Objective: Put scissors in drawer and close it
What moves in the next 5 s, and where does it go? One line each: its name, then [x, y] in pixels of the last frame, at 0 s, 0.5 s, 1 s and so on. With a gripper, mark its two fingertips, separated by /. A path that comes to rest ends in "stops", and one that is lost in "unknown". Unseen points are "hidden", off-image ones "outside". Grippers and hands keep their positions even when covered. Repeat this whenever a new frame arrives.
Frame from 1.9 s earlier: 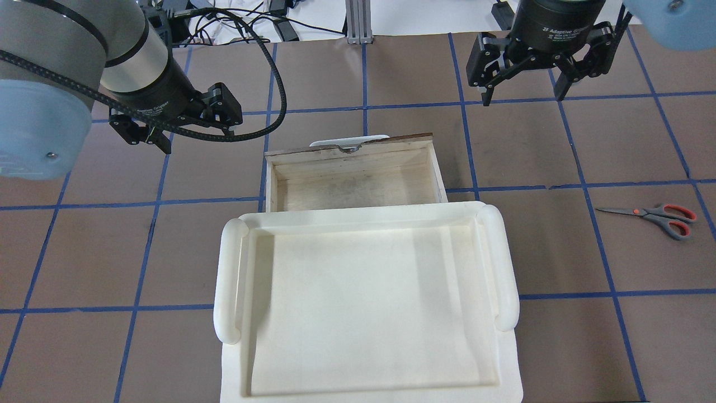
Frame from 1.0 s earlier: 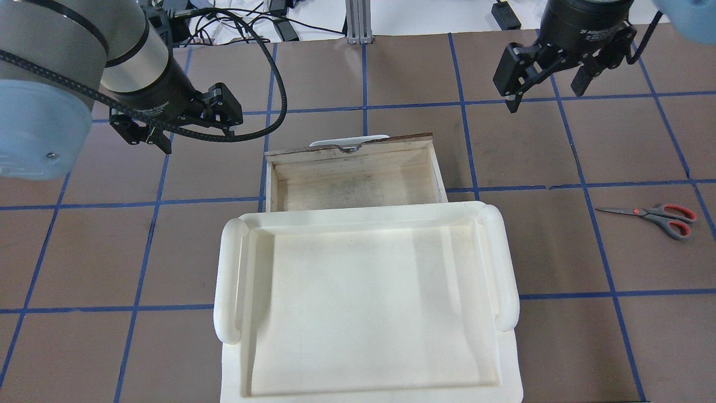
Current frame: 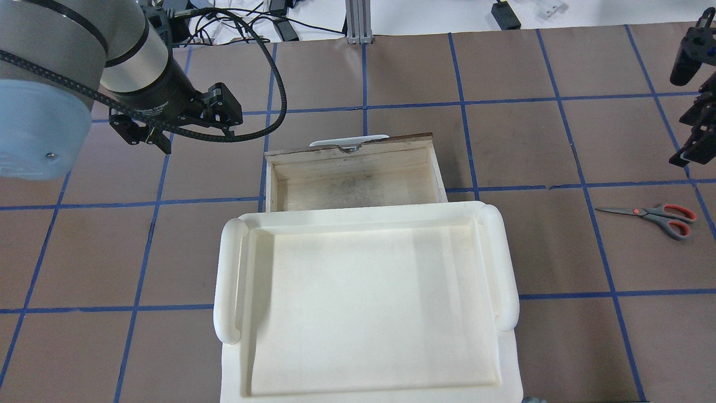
scissors with orange and grey handles: [654, 217] [654, 217] [654, 217] [654, 217] [655, 217] [656, 217] [656, 216] [668, 206] [664, 169] [577, 132] [460, 143]
robot's right gripper: [675, 162]/[685, 125] [684, 195]/[676, 154] [666, 221]/[656, 182] [654, 231]/[649, 194] [651, 232]/[645, 195] [652, 228]/[648, 199] [649, 222]/[648, 209] [658, 214]/[656, 201] [665, 172]/[662, 158] [577, 136]/[578, 121] [451, 144]/[453, 129]

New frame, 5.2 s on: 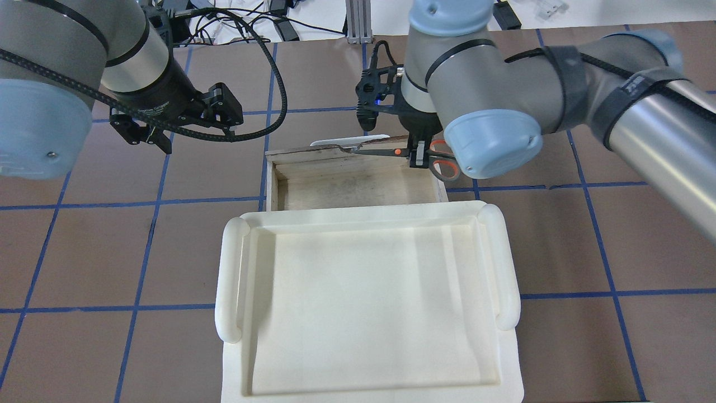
scissors with orange and grey handles: [411, 157] [358, 191] [345, 206] [350, 206] [355, 205] stops
robot's left gripper: [172, 149]/[230, 137] [171, 149]/[229, 137] [171, 149]/[229, 137] [171, 149]/[229, 137] [171, 149]/[230, 137] [180, 137]/[236, 122] [249, 102]/[296, 84] [308, 100]/[350, 86] [319, 125]/[357, 117] [321, 147]/[358, 142] [328, 162]/[366, 158]
robot's right gripper: [412, 164]/[412, 149] [356, 199]/[355, 183] [346, 214]/[345, 199] [349, 218]/[348, 203] [361, 195]/[361, 162] [438, 142]/[447, 99] [557, 126]/[575, 90] [545, 126]/[591, 99] [509, 135]/[575, 121] [506, 145]/[578, 132] [506, 142]/[578, 129]

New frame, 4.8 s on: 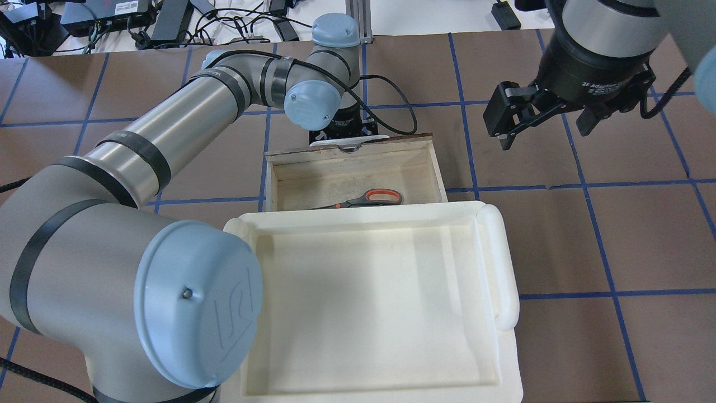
wooden drawer with white handle: [355, 179] [355, 181] [356, 184] [357, 192] [360, 215] [361, 238] hidden hidden hidden hidden hidden
robot's left gripper: [326, 156]/[363, 152] [329, 164]/[367, 161] [331, 161]/[370, 157] [332, 161]/[374, 156] [336, 177]/[380, 173] [327, 213]/[373, 211] [325, 227]/[373, 226] [324, 193]/[370, 192] [299, 148]/[349, 143] [252, 144]/[314, 137] [186, 152]/[257, 143]
robot's right gripper: [506, 143]/[578, 130] [505, 141]/[577, 128] [499, 141]/[570, 128] [500, 140]/[572, 128] [500, 140]/[571, 128] [501, 141]/[572, 129] [504, 139]/[576, 127] [504, 139]/[576, 126] [510, 139]/[584, 126] [514, 137]/[589, 124] [519, 138]/[597, 124]

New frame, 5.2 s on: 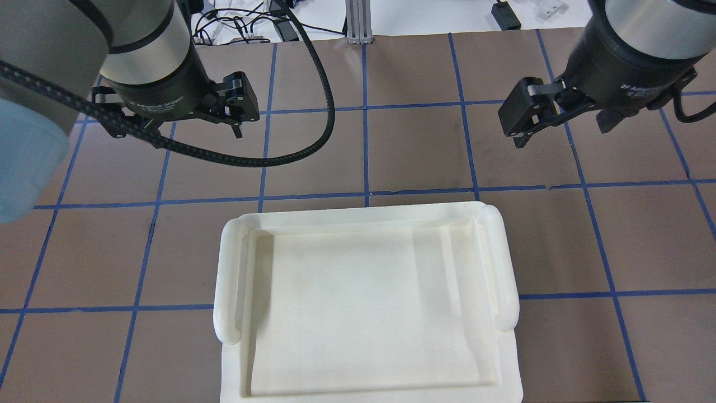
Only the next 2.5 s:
robot's left gripper: [162, 141]/[235, 131] [133, 119]/[202, 109] [129, 104]/[198, 92] [150, 110]/[216, 103] [155, 103]/[219, 100] [153, 77]/[219, 75]

